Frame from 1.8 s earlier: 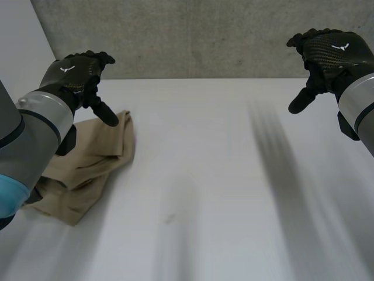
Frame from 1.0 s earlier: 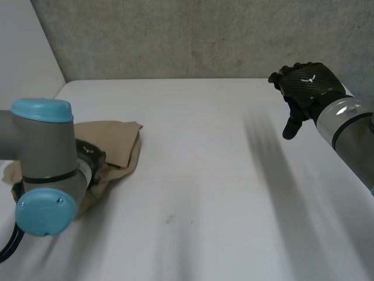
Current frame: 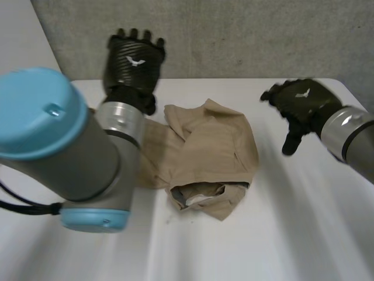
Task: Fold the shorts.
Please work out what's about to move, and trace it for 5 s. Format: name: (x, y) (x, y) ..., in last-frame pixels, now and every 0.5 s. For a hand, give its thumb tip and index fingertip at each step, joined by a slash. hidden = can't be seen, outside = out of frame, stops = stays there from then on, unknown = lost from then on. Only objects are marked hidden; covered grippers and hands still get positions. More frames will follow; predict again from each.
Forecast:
khaki shorts: (196, 155) (196, 155) (203, 165) (210, 175) (213, 179) (212, 179) (210, 179) (210, 178) (213, 177) (214, 179) (212, 181)
left black-gloved robot hand: (151, 112)/(161, 40) (113, 159)/(108, 103) (105, 158)/(101, 97) (97, 156)/(94, 90) (135, 196)/(142, 132) (165, 237)/(178, 179) (167, 243)/(180, 194) (165, 229)/(177, 191) (129, 178)/(138, 149) (129, 191)/(136, 159) (155, 232)/(161, 197)
right black-gloved robot hand: (286, 153)/(262, 98) (228, 194)/(205, 158) (253, 175)/(236, 132) (278, 156)/(267, 106) (300, 169)/(280, 124) (304, 175)/(281, 145) (297, 168)/(281, 146) (296, 165)/(283, 144) (309, 171)/(292, 150) (303, 178)/(285, 157) (287, 184)/(273, 165)

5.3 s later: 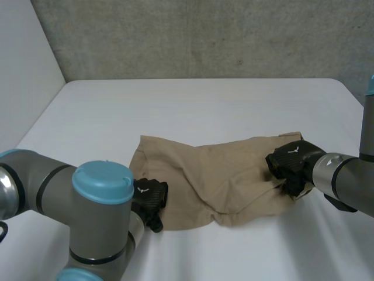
khaki shorts: (212, 181) (211, 139) (210, 97) (209, 56) (204, 101) (199, 147) (195, 192) (193, 191) (192, 189) (186, 188) (183, 190)
left black-gloved robot hand: (158, 229)/(164, 202) outside outside outside outside outside (122, 208)/(138, 145) (138, 178)/(152, 133) (154, 147)/(167, 120) (139, 140)/(148, 118) (115, 147)/(127, 115)
right black-gloved robot hand: (287, 190)/(273, 170) outside outside outside outside outside (290, 243)/(259, 214) (287, 242)/(258, 214) (285, 241)/(256, 213) stops

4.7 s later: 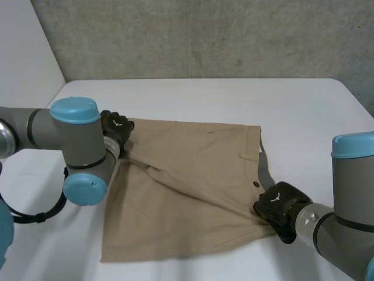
khaki shorts: (182, 190) (183, 190) (183, 190) (183, 190) (183, 189) (184, 189) (184, 188) (185, 186) (184, 184) (186, 180) (193, 182)
left black-gloved robot hand: (124, 150)/(133, 126) (109, 145)/(123, 108) (114, 151)/(126, 116) (118, 157)/(130, 124) (120, 163)/(131, 130) (114, 170)/(126, 129) (107, 177)/(121, 129) (105, 207)/(121, 151) (117, 278)/(135, 222) (120, 260)/(133, 219) (110, 235)/(121, 204)
right black-gloved robot hand: (285, 239)/(258, 212) (286, 238)/(259, 211) (287, 238)/(259, 211) (287, 238)/(259, 210) (286, 236)/(259, 208) (282, 226)/(259, 200) (278, 216)/(258, 192) (271, 205)/(256, 183) (261, 193)/(254, 178) (267, 190)/(262, 177) (288, 217)/(276, 199)

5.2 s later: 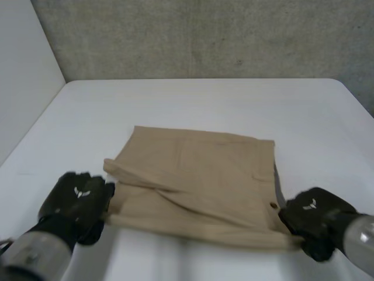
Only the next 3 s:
khaki shorts: (197, 188) (209, 192) (210, 160) (207, 164) (204, 167) (202, 166) (199, 163)
left black-gloved robot hand: (100, 229)/(111, 198) (120, 173)/(128, 150) (142, 125)/(148, 107) (136, 158)/(142, 122) (130, 192)/(136, 137) (125, 197)/(130, 137) (120, 194)/(124, 133)
right black-gloved robot hand: (304, 245)/(284, 221) (303, 197)/(288, 178) (271, 137)/(262, 119) (276, 170)/(266, 147) (281, 202)/(271, 174) (243, 206)/(226, 178) (193, 201)/(170, 177)

